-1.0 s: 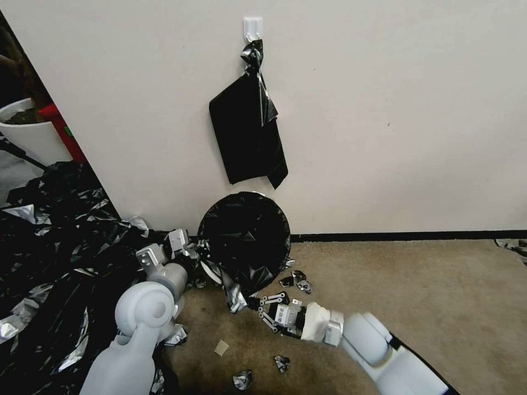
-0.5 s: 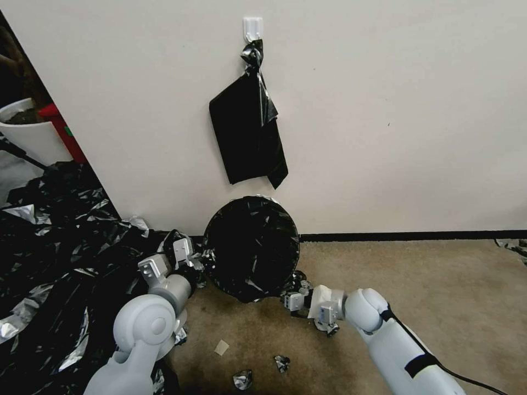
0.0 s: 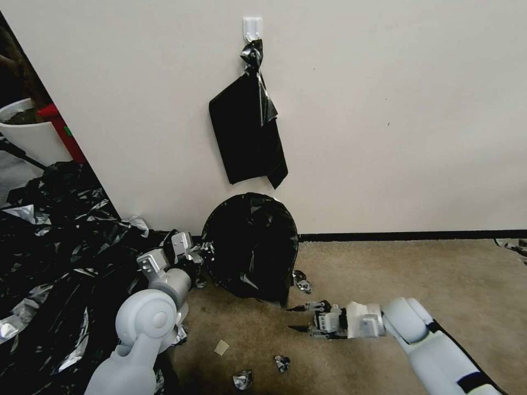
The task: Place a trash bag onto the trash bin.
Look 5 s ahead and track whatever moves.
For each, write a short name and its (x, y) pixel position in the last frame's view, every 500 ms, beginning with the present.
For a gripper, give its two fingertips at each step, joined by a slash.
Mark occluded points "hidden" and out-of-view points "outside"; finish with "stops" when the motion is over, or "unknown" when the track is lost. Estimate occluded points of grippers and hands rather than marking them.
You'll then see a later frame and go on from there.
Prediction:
black trash bag: (250, 248) (254, 252) (257, 257) (261, 261) (264, 265) (268, 267) (273, 270) (278, 272) (274, 282) (270, 292) (270, 294)
round white trash bin: (249, 249) (253, 253) (256, 258) (260, 263) (263, 267) (267, 269) (271, 272) (276, 274) (272, 283) (268, 293) (268, 297)
robot's left gripper: (214, 238)/(215, 237) (213, 238)/(214, 237) (220, 252)/(221, 252) (220, 253)/(221, 253) (223, 253)/(224, 253) (226, 253)/(227, 253) (229, 253)/(230, 253) (235, 254)/(236, 254) (228, 263)/(229, 262) (230, 282)/(231, 281) (216, 286)/(235, 282)
robot's right gripper: (289, 311)/(290, 324) (302, 262)/(295, 287) (250, 218)/(247, 218) (258, 240)/(258, 240) (269, 246)/(269, 246) (253, 261)/(253, 261) (267, 260)/(267, 260) (280, 252)/(280, 252) (255, 269)/(249, 270) (291, 196)/(261, 208) (307, 207)/(269, 216)

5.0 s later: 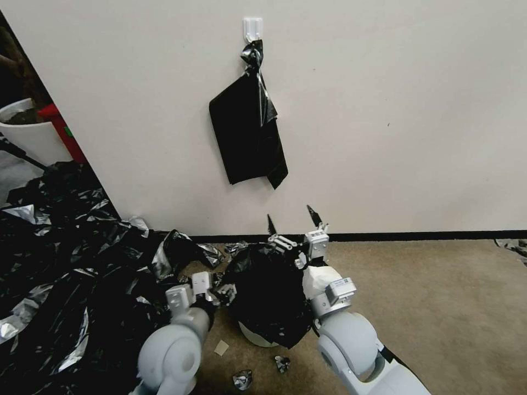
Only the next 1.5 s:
robot's left gripper: (216, 286)/(235, 282) (150, 207)/(190, 208) stops
robot's right gripper: (307, 207)/(269, 216) (388, 212)/(347, 208) stops

